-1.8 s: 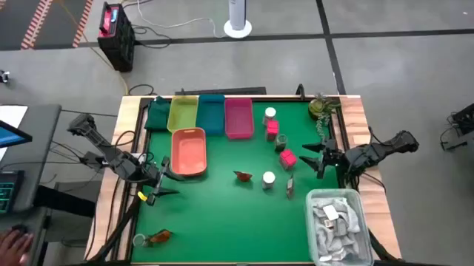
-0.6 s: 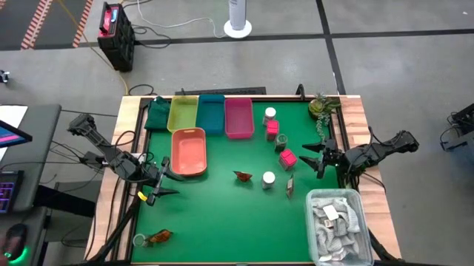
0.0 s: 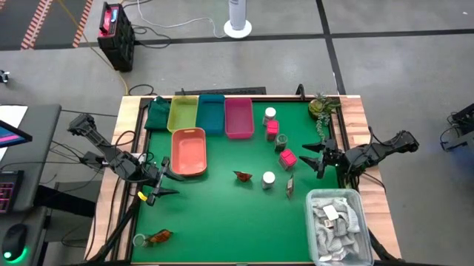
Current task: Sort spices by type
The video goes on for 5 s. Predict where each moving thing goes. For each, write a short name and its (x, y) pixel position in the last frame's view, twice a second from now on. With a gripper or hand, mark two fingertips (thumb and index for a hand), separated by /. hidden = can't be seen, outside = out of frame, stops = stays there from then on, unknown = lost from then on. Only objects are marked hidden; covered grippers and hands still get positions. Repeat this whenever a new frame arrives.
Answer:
robot's left gripper: (183, 183)/(180, 193) (183, 183)/(180, 193) (184, 177)/(182, 187) (184, 178)/(182, 187) (184, 173)/(181, 183) (190, 163)/(189, 173) (196, 193)/(193, 204) (215, 172)/(214, 183) (239, 165)/(237, 176) (249, 169)/(247, 181) (251, 176)/(251, 177)
robot's right gripper: (299, 156)/(302, 146) (299, 156)/(302, 146) (299, 156)/(302, 146) (299, 156)/(302, 146) (299, 156)/(302, 145) (299, 156)/(301, 147) (297, 147)/(301, 136) (290, 139)/(297, 127) (293, 128)/(301, 114) (290, 130)/(297, 116) (289, 130)/(297, 116)

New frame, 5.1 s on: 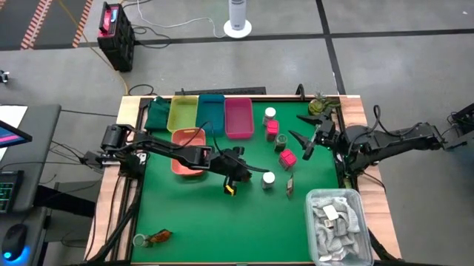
red spice packet: (243, 177) (230, 166) (211, 156) (193, 146) (189, 143) stops
robot's left gripper: (251, 176)/(251, 176) (237, 157)/(237, 157) (207, 136)/(207, 136) (196, 137)/(196, 137) (197, 134)/(198, 138) (196, 130)/(198, 137) (204, 171)/(201, 180) (178, 202)/(179, 211) (169, 225)/(173, 235) (160, 229)/(166, 238) (158, 227)/(162, 235)
robot's right gripper: (289, 130)/(297, 116) (289, 130)/(297, 116) (289, 130)/(297, 116) (289, 130)/(296, 116) (289, 130)/(296, 116) (289, 130)/(296, 116) (289, 131)/(296, 117) (290, 129)/(298, 115) (298, 116)/(308, 102) (300, 110)/(311, 96) (297, 109)/(308, 95)

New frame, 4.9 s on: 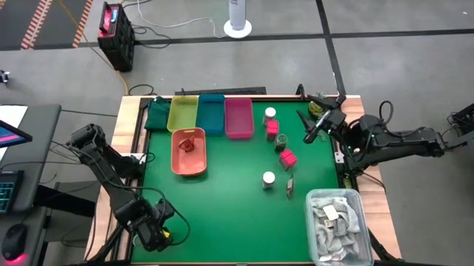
red spice packet: hidden hidden hidden (197, 182) (197, 158) hidden (194, 156) stops
robot's left gripper: (157, 226)/(162, 235) (162, 229)/(162, 230) (180, 211)/(180, 211) (193, 184)/(193, 184) (196, 154)/(196, 154) (194, 147)/(194, 147) (192, 152)/(192, 152) (194, 150)/(194, 151) (191, 148)/(193, 154) (186, 158)/(189, 165) (167, 207)/(167, 217)

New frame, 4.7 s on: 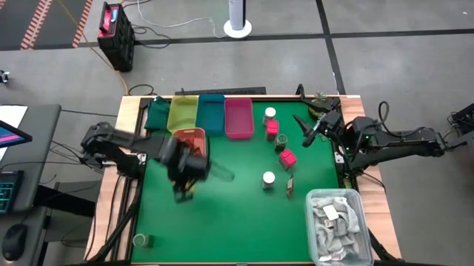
robot's left gripper: (180, 181)/(181, 189) (161, 216)/(161, 226) (156, 239)/(155, 254) (146, 237)/(146, 254) (143, 234)/(142, 251) (143, 231)/(142, 248) (141, 231)/(138, 248) (140, 233)/(138, 246) (143, 227)/(141, 239) (159, 201)/(157, 213) (181, 163)/(181, 174)
robot's right gripper: (293, 114)/(303, 100) (295, 112)/(305, 98) (299, 107)/(310, 93) (292, 105)/(303, 90) (291, 102)/(303, 88) (291, 103)/(302, 89) (291, 103)/(302, 89) (291, 103)/(302, 89) (291, 103)/(302, 89) (290, 104)/(301, 90) (287, 108)/(297, 94)

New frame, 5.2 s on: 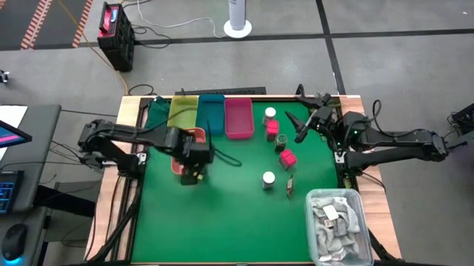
human hand: outside outside outside outside (153, 265)/(145, 254) (158, 265)/(153, 248) (158, 265)/(153, 248) (154, 265)/(148, 250) (147, 265)/(141, 259) outside outside
robot's left gripper: (193, 159)/(193, 170) (203, 136)/(205, 146) (202, 108)/(205, 117) (204, 96)/(207, 105) (181, 94)/(183, 104) (183, 104)/(182, 113) (183, 106)/(182, 117) (182, 103)/(181, 114) (182, 98)/(182, 111) (209, 116)/(211, 128) (215, 119)/(218, 133)
robot's right gripper: (285, 110)/(295, 97) (281, 123)/(289, 110) (277, 138)/(283, 125) (277, 138)/(283, 125) (277, 137)/(284, 124) (277, 138)/(283, 125) (277, 138)/(283, 125) (277, 138)/(283, 125) (278, 134)/(285, 122) (281, 115)/(291, 105) (267, 119)/(276, 110)

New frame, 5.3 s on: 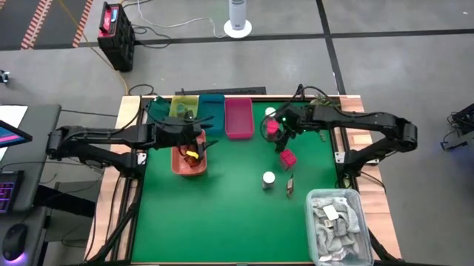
robot's left gripper: (214, 127)/(217, 141) (215, 124)/(218, 139) (215, 124)/(218, 139) (214, 125)/(217, 140) (214, 126)/(217, 140) (214, 126)/(217, 140) (214, 126)/(216, 141) (214, 129)/(216, 143) (217, 132)/(219, 147) (231, 131)/(233, 145) (237, 129)/(240, 143)
robot's right gripper: (275, 134)/(284, 124) (279, 141)/(288, 131) (283, 148)/(290, 136) (281, 149)/(283, 136) (282, 150)/(284, 137) (287, 147)/(289, 134) (282, 149)/(283, 136) (280, 148)/(280, 139) (264, 146)/(265, 136) (245, 139)/(247, 128) (242, 146)/(243, 134)

